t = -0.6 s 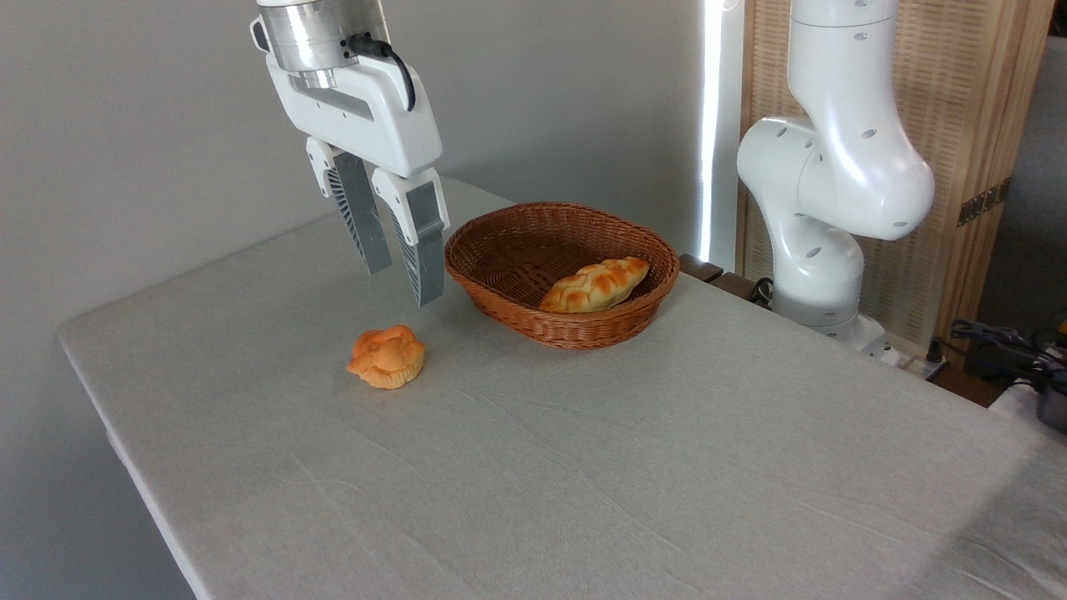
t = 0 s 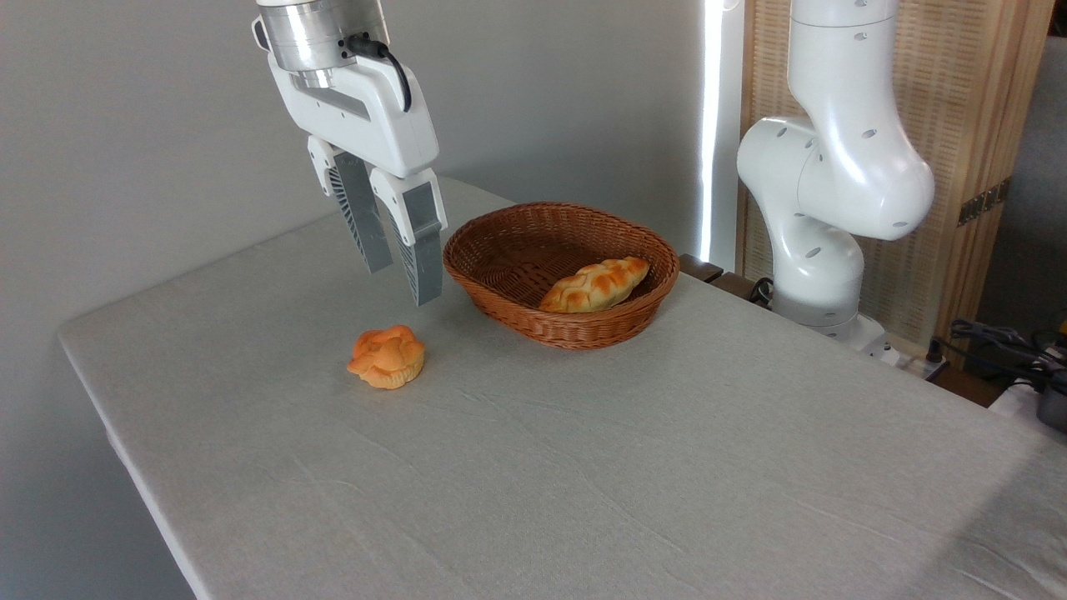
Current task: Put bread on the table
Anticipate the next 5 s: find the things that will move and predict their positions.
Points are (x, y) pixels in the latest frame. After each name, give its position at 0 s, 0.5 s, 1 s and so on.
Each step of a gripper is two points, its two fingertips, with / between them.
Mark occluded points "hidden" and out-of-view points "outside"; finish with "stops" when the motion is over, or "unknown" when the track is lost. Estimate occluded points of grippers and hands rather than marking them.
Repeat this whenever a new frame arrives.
braided bread loaf: (595, 287) (595, 287) (595, 287) (595, 287) (595, 287) (595, 287) (593, 286) (589, 286) (577, 279) (528, 250) (498, 247)
robot gripper: (380, 268)/(427, 302) (423, 257)/(466, 291) (467, 247)/(505, 280) (501, 249)/(537, 283) (535, 252)/(568, 285) (566, 257)/(596, 291) (573, 266)/(598, 294) (575, 274)/(593, 296) (568, 275)/(580, 291) (523, 240)/(536, 256) (494, 236)/(510, 252)

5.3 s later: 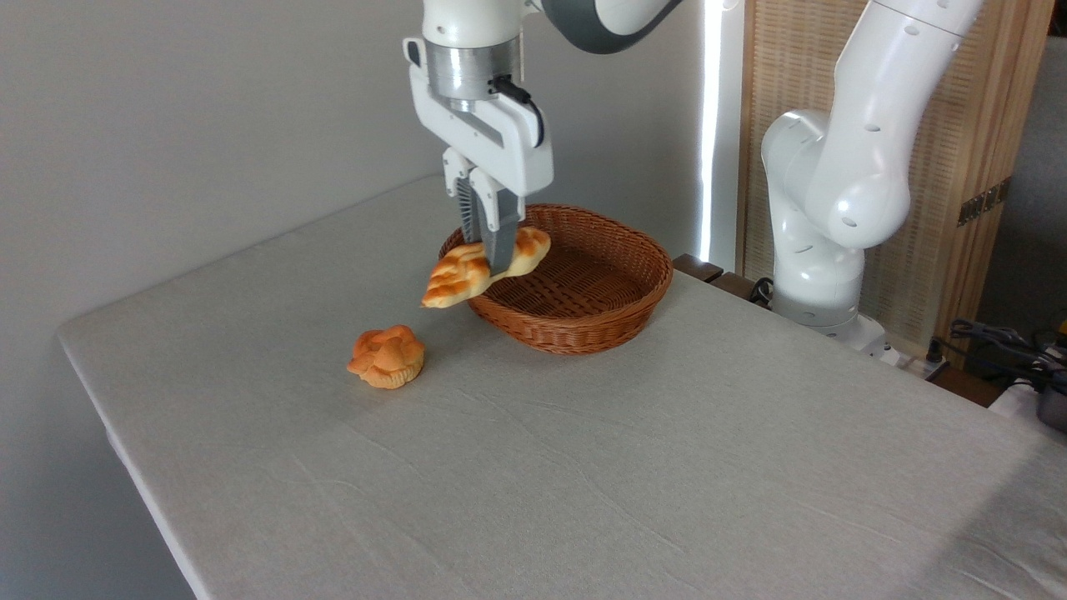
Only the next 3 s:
braided bread loaf: (485, 267) (443, 360) (430, 375) (427, 425) stops
robot gripper: (480, 255)/(499, 272) (437, 348)/(457, 367) (422, 358)/(445, 383) (402, 350)/(438, 385) (384, 293)/(426, 324) (372, 219)/(423, 247) (363, 255)/(421, 284)

